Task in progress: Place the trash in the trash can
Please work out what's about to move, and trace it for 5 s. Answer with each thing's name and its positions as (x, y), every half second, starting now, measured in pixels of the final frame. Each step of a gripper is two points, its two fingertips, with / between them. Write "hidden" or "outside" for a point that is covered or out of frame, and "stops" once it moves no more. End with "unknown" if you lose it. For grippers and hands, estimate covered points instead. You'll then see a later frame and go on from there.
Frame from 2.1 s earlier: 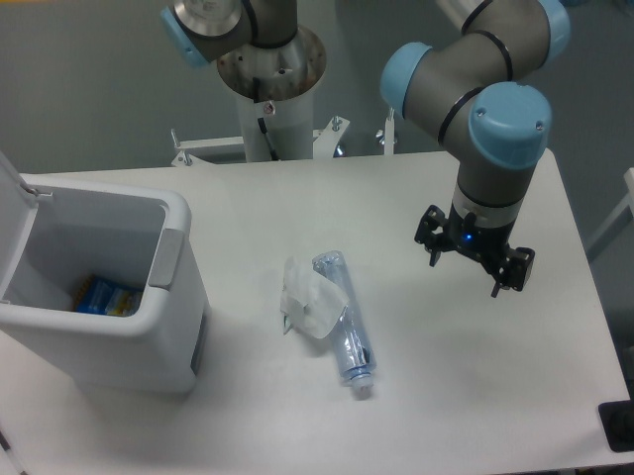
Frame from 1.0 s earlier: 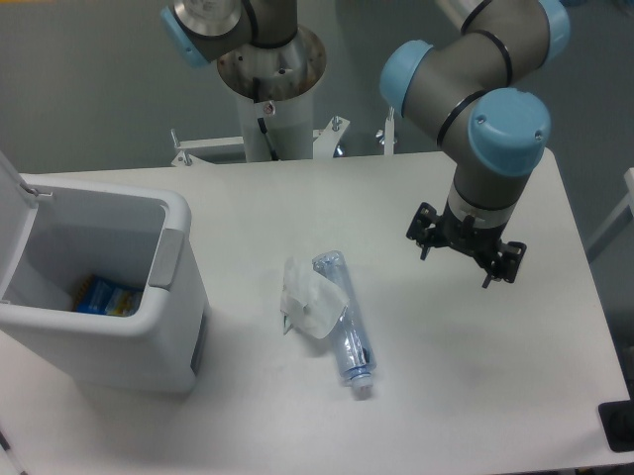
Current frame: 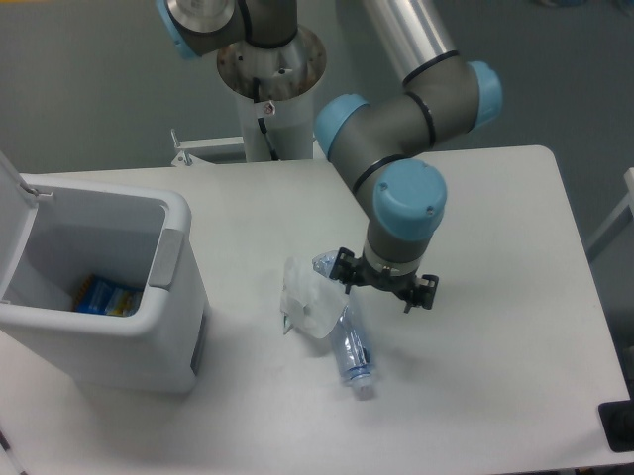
crumpled white wrapper: (311, 301) (311, 301) (311, 301) (311, 301) (310, 305) (310, 318) (308, 361) (287, 354) (261, 317) (188, 271) (106, 251)
gripper: (408, 307)/(354, 290) (359, 309)/(307, 290) (328, 313)/(277, 295) (303, 320)/(284, 314) (295, 305)/(292, 304) (298, 307)/(297, 307) (301, 354)/(299, 354) (275, 356)/(273, 356) (261, 301)/(259, 300) (187, 230)/(184, 229) (96, 226)/(85, 223)

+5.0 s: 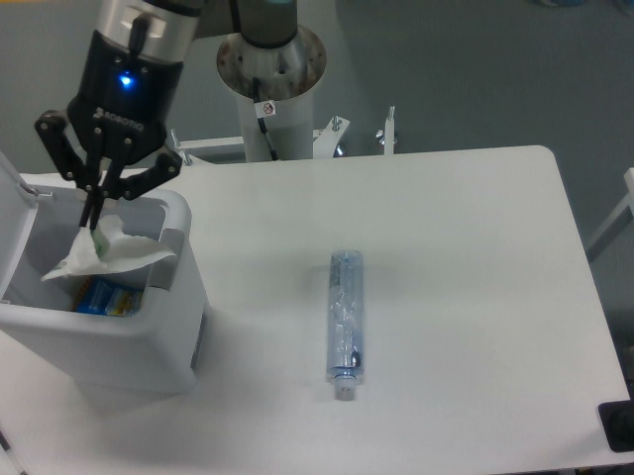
crumpled white wrapper: (106, 251) (130, 293) (134, 305) stops
gripper: (96, 226)/(85, 223) (116, 231)/(41, 207) (179, 241)/(103, 222) (330, 289)/(252, 280) (367, 333)/(298, 327) (365, 362)/(302, 355) (365, 388)/(305, 381) (368, 389)/(311, 382) (371, 388)/(316, 382) (367, 386)/(321, 381) (345, 383)/(342, 383)

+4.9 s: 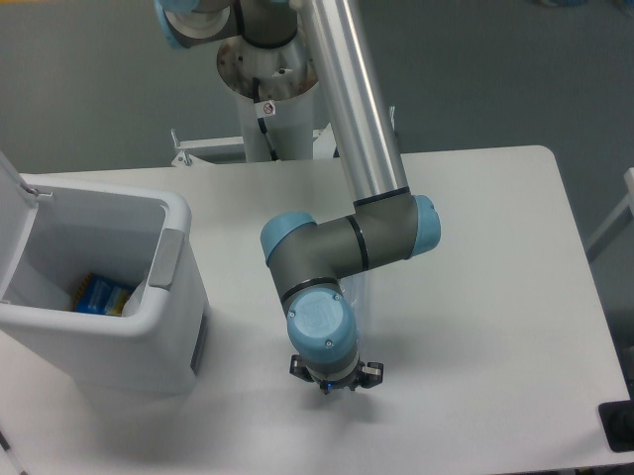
clear plastic bottle: (349, 321) (349, 312) (347, 308) (324, 304) (283, 281) (215, 256) (132, 241) (84, 241) (65, 255) (83, 273) (81, 274)
gripper: (349, 384)/(338, 383) (345, 380)/(344, 380) (357, 376)/(355, 376) (330, 365)/(327, 365) (273, 354)/(270, 354) (221, 299)/(216, 297) (131, 268)/(126, 265) (16, 269)/(7, 263) (2, 284)/outside (4, 300)/outside (44, 313)/outside

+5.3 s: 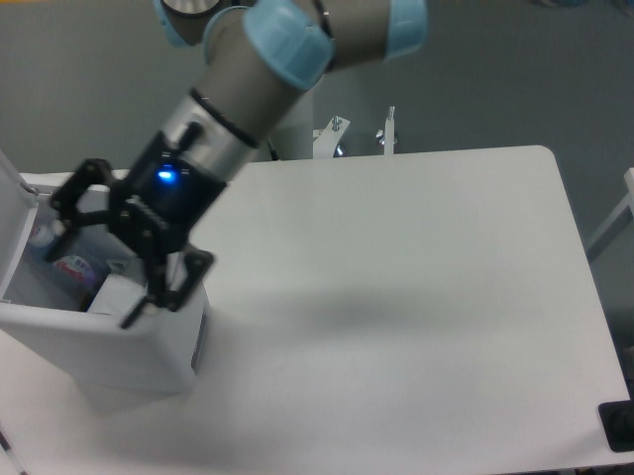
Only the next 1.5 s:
gripper: (119, 322)/(52, 262) (264, 333)/(193, 288) (399, 329)/(331, 301) (473, 313)/(407, 298)

